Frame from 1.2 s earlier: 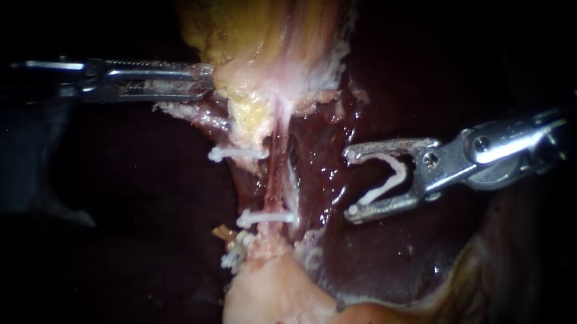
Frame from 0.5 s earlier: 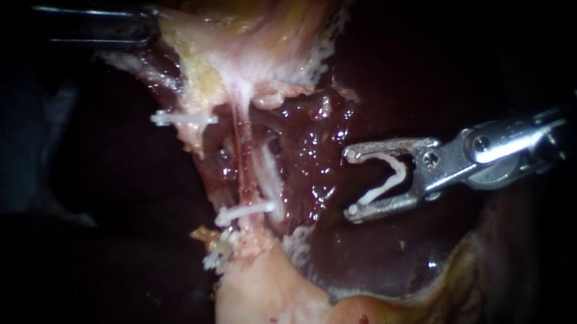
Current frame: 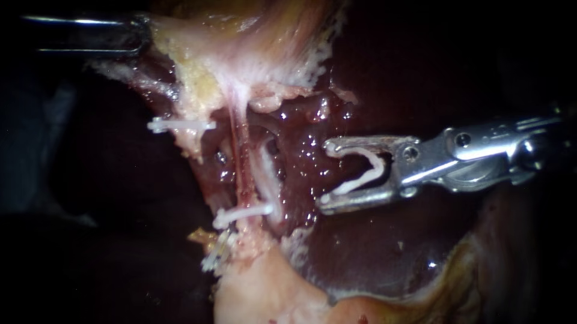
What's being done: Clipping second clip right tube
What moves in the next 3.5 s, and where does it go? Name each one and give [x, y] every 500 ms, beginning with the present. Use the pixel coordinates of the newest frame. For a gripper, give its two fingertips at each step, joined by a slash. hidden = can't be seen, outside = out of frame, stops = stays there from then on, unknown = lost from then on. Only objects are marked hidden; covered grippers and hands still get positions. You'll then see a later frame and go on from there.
white surgical clip: [360, 172] [317, 190] [288, 195] [261, 202] [249, 219] [242, 233] [235, 231] [231, 224]
right gripper: [325, 147]/[318, 205] [285, 170]/[277, 223] [260, 177]/[247, 229] [235, 184]/[222, 237] [218, 202]/[211, 253] [205, 220]/[203, 266] [197, 225]/[196, 256] [193, 221]/[193, 237]

